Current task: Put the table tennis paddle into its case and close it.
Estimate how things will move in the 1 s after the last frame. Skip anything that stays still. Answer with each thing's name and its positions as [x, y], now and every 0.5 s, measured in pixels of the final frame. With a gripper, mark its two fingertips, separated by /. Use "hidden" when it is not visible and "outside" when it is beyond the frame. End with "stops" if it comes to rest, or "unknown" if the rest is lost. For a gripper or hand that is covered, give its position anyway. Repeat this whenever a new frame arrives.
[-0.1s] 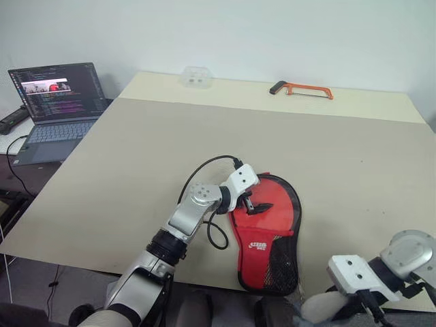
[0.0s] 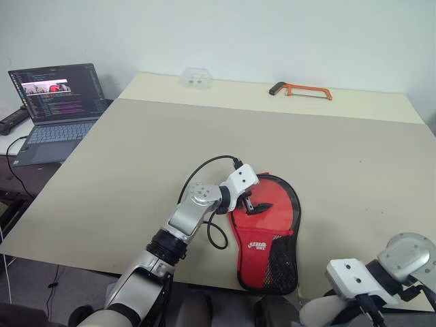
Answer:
blue and white plush keychain: [320, 315] [324, 286] [328, 257]
left gripper: [273, 205]/[270, 204] [268, 204]/[265, 203] [262, 203]/[259, 202]
right gripper: [313, 303]/[326, 325] [316, 269]/[328, 297] [318, 234]/[331, 269]

